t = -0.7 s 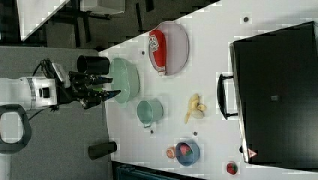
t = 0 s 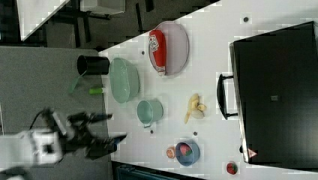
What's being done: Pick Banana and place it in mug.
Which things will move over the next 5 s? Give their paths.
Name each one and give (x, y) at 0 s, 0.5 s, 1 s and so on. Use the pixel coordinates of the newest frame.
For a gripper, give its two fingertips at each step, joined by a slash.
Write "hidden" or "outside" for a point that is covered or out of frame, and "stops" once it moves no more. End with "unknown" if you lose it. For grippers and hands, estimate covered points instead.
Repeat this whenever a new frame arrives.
peeled toy banana: (195, 108) (195, 108) (195, 108) (195, 108) (187, 109) (179, 109) (148, 107) (128, 106) (131, 111) (135, 115) (140, 115)
black robot gripper: (113, 116)/(127, 135) (141, 114)/(152, 127) (169, 111)/(176, 118) (198, 109)/(200, 110) (190, 110)/(193, 112) (182, 112)/(184, 113) (151, 110)/(154, 111) (130, 110)/(134, 111) (132, 114)/(136, 116) (135, 117)/(138, 120) (135, 115)/(141, 120)

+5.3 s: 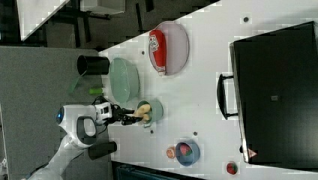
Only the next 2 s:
black robot gripper: (135, 111)/(143, 118) (128, 108)/(139, 119) (118, 104)/(129, 121) (107, 101)/(119, 123) (101, 99)/(113, 124)

